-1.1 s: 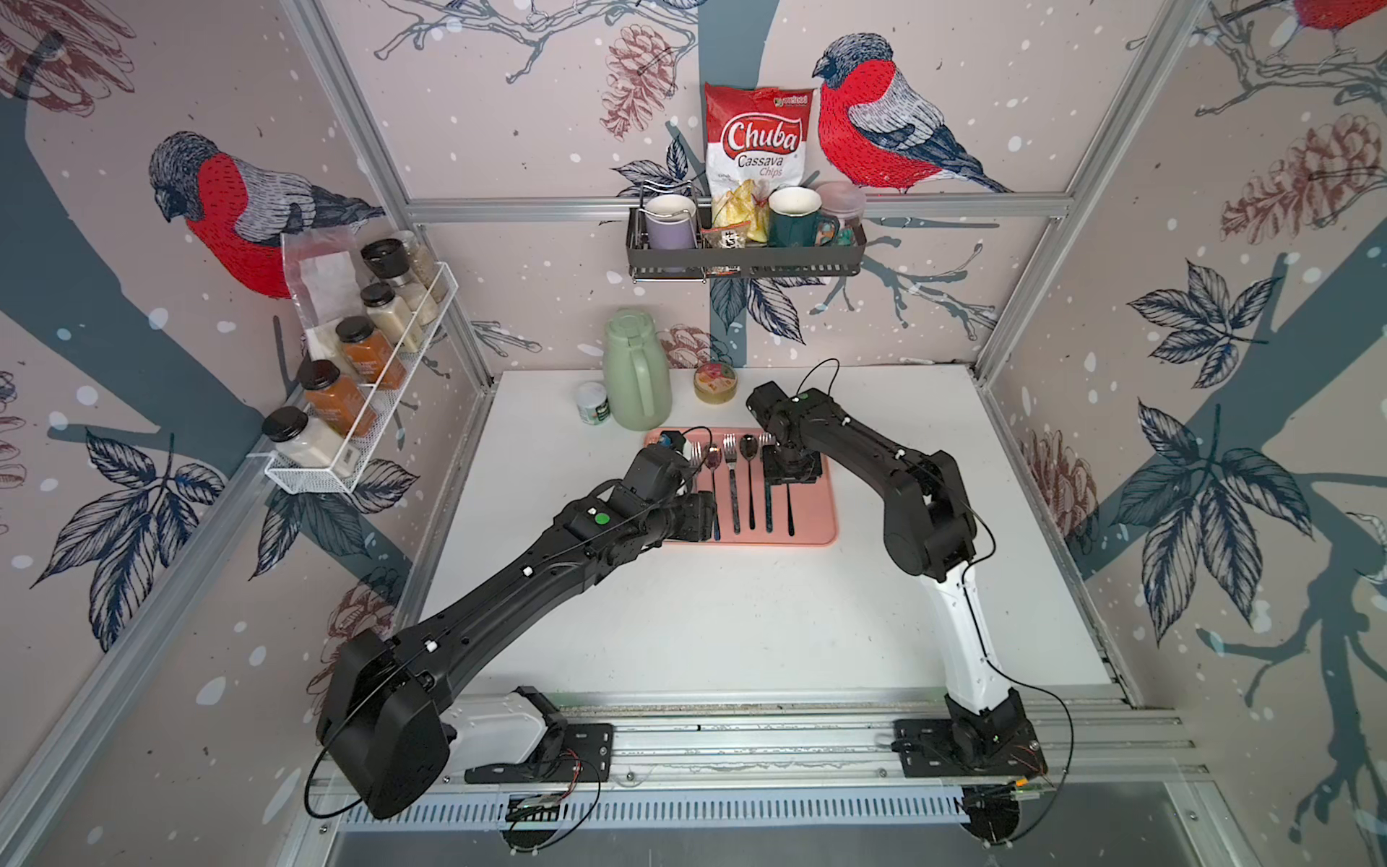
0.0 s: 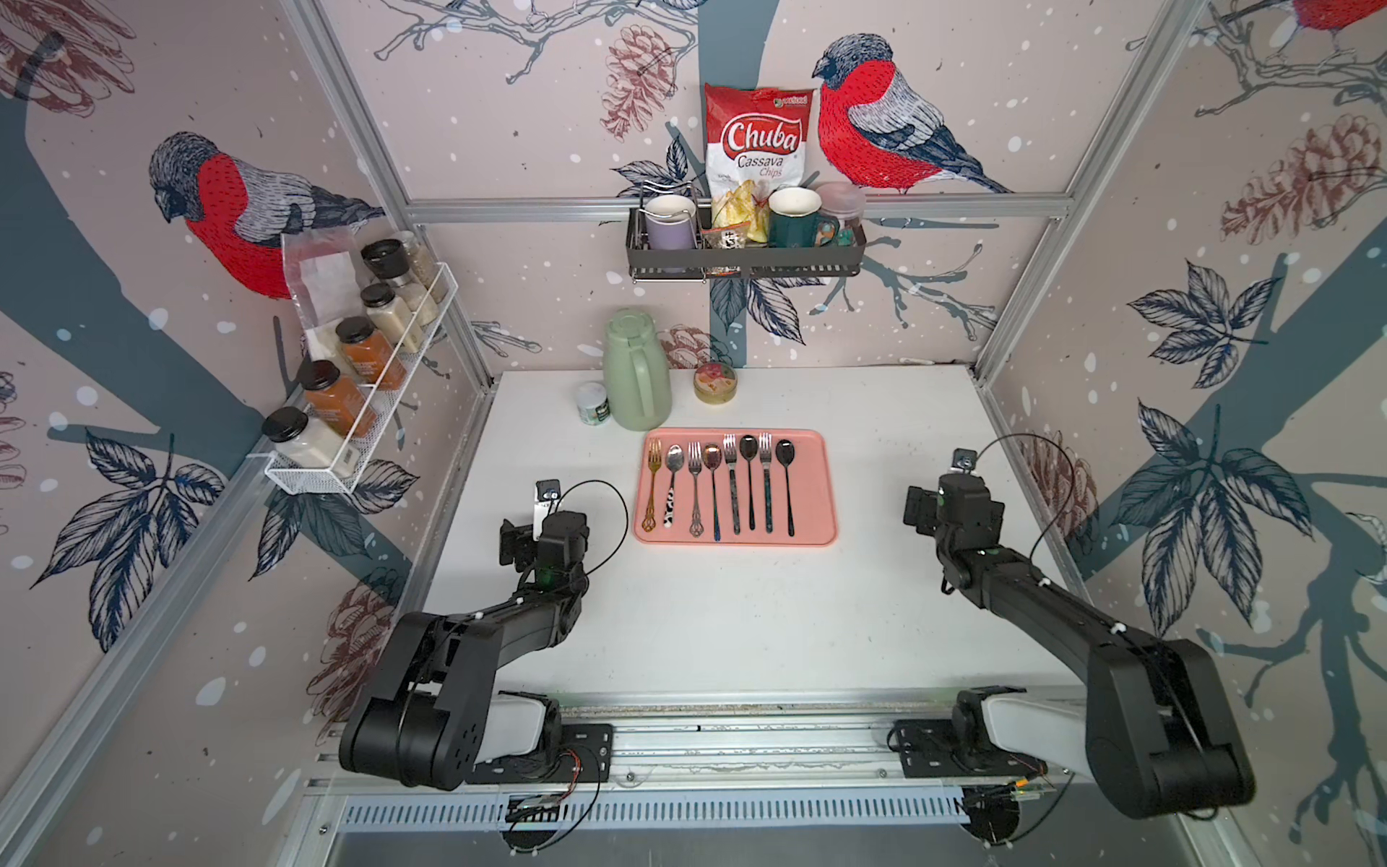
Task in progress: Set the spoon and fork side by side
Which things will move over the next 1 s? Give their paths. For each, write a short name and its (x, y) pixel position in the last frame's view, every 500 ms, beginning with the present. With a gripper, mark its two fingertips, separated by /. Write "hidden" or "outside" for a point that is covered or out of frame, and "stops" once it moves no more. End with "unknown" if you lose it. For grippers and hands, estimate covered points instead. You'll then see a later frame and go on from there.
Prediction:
left gripper: (507, 527)/(533, 522) (513, 512)/(570, 506) (513, 502)/(580, 492)

